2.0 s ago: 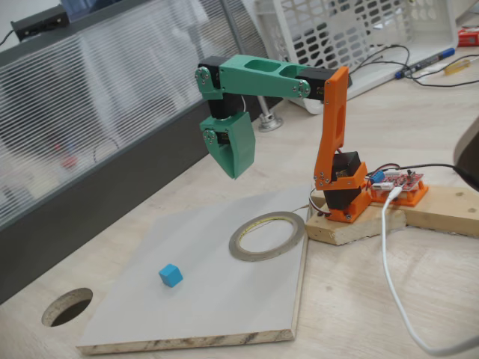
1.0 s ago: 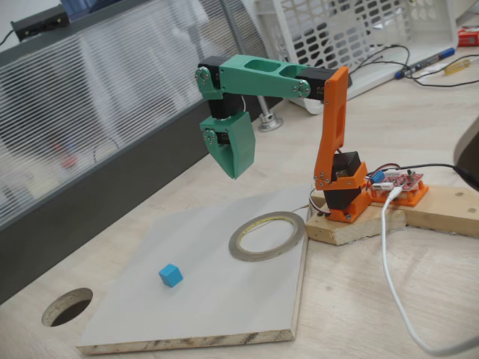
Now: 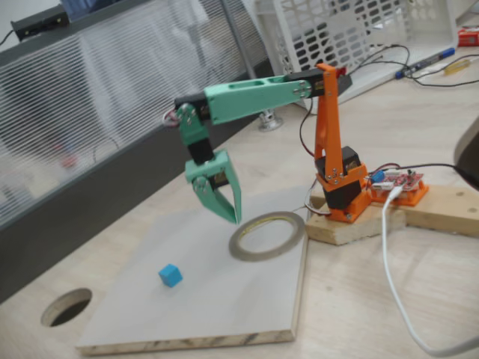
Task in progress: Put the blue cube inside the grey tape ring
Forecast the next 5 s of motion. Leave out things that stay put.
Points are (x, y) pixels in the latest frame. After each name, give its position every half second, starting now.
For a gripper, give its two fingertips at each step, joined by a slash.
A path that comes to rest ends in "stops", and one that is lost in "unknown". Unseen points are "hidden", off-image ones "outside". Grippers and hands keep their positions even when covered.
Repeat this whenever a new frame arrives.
blue cube: (171, 275) (171, 275) (171, 275) (171, 275) (171, 275) (171, 275) (171, 275) (174, 274) (177, 269) (172, 249) (198, 222)
gripper: (239, 236)/(239, 235) (195, 268)/(195, 267) (177, 276)/(177, 275) (184, 286)/(184, 285) (183, 283)/(193, 253) (177, 268)/(196, 227) (186, 275)/(206, 233) (193, 284)/(204, 256) (194, 286)/(199, 273) (179, 270)/(186, 259) (210, 240)/(216, 229)

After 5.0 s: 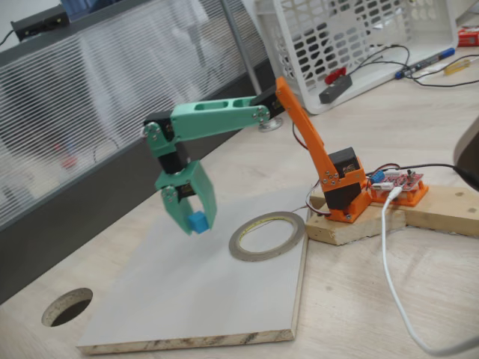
blue cube: (198, 222) (242, 215) (265, 209) (268, 211) (272, 222) (278, 230) stops
gripper: (210, 240)/(216, 229) (259, 228)/(265, 216) (283, 221)/(290, 210) (286, 222)/(293, 210) (286, 222)/(295, 206) (290, 216)/(306, 185) (289, 215)/(306, 185) (284, 221)/(289, 213) (257, 215)/(258, 215) (259, 213)/(260, 212) (256, 192)/(257, 191)

